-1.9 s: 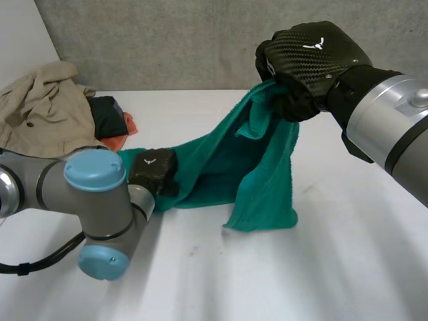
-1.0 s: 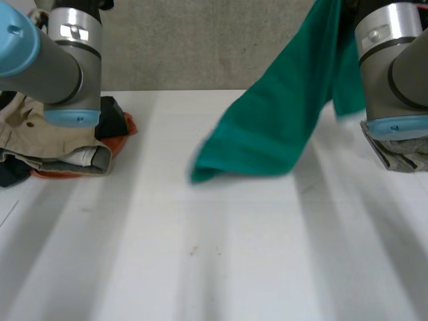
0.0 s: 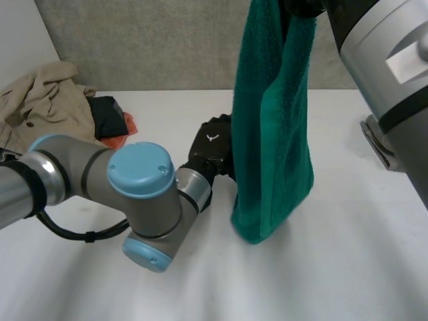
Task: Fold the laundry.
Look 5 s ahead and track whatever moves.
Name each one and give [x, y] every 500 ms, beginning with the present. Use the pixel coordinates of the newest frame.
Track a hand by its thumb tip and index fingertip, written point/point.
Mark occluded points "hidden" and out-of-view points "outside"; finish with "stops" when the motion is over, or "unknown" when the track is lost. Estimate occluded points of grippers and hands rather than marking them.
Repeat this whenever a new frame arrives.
green towel: [273, 124] [252, 141] [231, 158] [211, 175] [223, 184] [218, 186] stops
left robot hand: [239, 179]/[245, 130] [208, 169]/[214, 132] [177, 158]/[184, 133] [146, 147]/[154, 134] [158, 180]/[173, 131] [163, 229]/[181, 186] [161, 224]/[177, 189] [160, 227]/[177, 193] [162, 235]/[180, 197] [164, 227]/[180, 192] [163, 227]/[180, 193]
right robot hand: [294, 10]/[284, 0] [298, 58]/[286, 45] [301, 105]/[289, 90] [304, 152]/[291, 136] [309, 162]/[296, 143] [308, 181]/[295, 162] [309, 184]/[295, 164] [310, 185]/[295, 164] [309, 187]/[294, 167] stops

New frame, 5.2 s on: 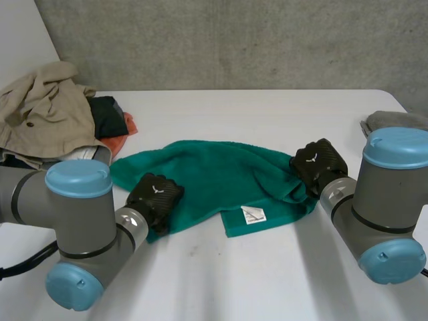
green towel: [217, 186] [217, 186] [244, 187] [251, 140] [234, 119] [257, 162] [257, 167] [260, 177] [262, 184] [265, 185] [267, 185]
left robot hand: [163, 232]/[181, 197] [163, 218]/[175, 196] [134, 177]/[146, 150] [144, 92]/[151, 70] [127, 131]/[138, 97] [117, 144]/[127, 120] [118, 149]/[128, 125] [98, 154]/[111, 126] [101, 170]/[116, 140] [127, 190]/[143, 161] [153, 209]/[170, 183]
right robot hand: [308, 191]/[293, 169] [308, 191]/[293, 171] [338, 179]/[319, 159] [346, 94]/[332, 74] [319, 155]/[301, 139] [326, 208]/[321, 171] [308, 220]/[304, 192] [351, 195]/[337, 176] [370, 187]/[350, 165] [359, 193]/[341, 170] [349, 199]/[332, 174]

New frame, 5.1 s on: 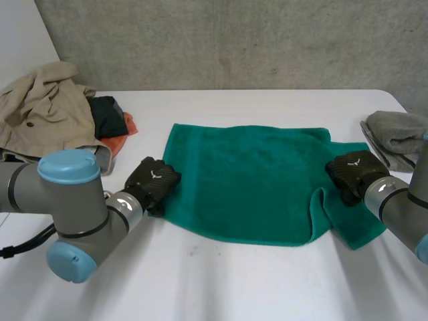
green towel: [267, 185] [262, 187] [251, 183] [248, 174] [251, 175] [250, 172] [247, 182] [246, 192] [241, 116] [233, 42] [232, 169]
left robot hand: [158, 213]/[175, 187] [140, 204]/[156, 183] [118, 179]/[131, 156] [126, 158]/[135, 140] [126, 166]/[136, 148] [116, 162]/[127, 142] [104, 183]/[116, 162] [108, 201]/[122, 180] [98, 128]/[107, 107] [86, 60]/[90, 38] [105, 199]/[118, 177]
right robot hand: [346, 201]/[330, 175] [361, 211]/[339, 186] [362, 203]/[337, 178] [331, 192]/[314, 157] [322, 220]/[312, 185] [352, 194]/[339, 171] [383, 189]/[365, 169] [375, 207]/[358, 188] [384, 130]/[373, 111] [391, 48]/[384, 30] [362, 189]/[342, 167]

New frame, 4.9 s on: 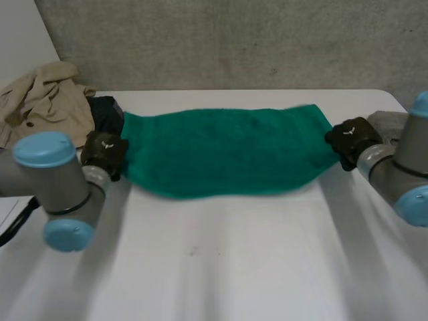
green towel: [227, 151] [241, 195] [239, 182] [246, 182] [274, 184] [264, 177] [222, 189] [222, 189] [221, 189] [221, 189] [226, 189]
left robot hand: [116, 177]/[126, 157] [94, 218]/[109, 196] [111, 174]/[120, 155] [112, 172]/[121, 140] [111, 183]/[122, 135] [108, 193]/[118, 134] [130, 199]/[145, 142] [185, 203]/[207, 154] [162, 184]/[176, 136] [178, 167]/[191, 124] [152, 175]/[168, 125]
right robot hand: [345, 165]/[330, 142] [375, 204]/[351, 183] [344, 145]/[331, 113] [366, 144]/[351, 99] [408, 164]/[391, 135] [270, 154]/[244, 127] [198, 204]/[178, 176] [288, 227]/[262, 180] [287, 219]/[268, 185] [279, 221]/[261, 187] [294, 217]/[276, 188]

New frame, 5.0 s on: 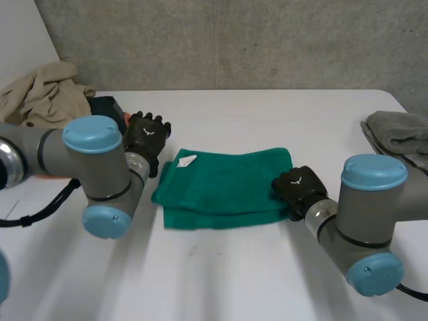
green towel: [226, 189] [226, 196] [226, 199] [225, 200] [225, 200] [225, 198] [243, 170] [324, 95] [354, 107] [385, 119] [403, 126]
left robot hand: [152, 175]/[168, 125] [149, 182]/[165, 125] [159, 183]/[177, 124] [177, 181]/[200, 121] [195, 179]/[223, 119] [201, 191]/[231, 131] [201, 189]/[230, 129] [200, 179]/[229, 118] [197, 174]/[227, 111] [194, 168]/[224, 103] [193, 165]/[222, 99]
right robot hand: [294, 217]/[276, 188] [233, 216]/[209, 185] [217, 221]/[190, 184] [231, 232]/[203, 185] [245, 242]/[215, 186] [246, 235]/[221, 194] [261, 192]/[242, 164] [338, 88]/[321, 64] outside outside outside

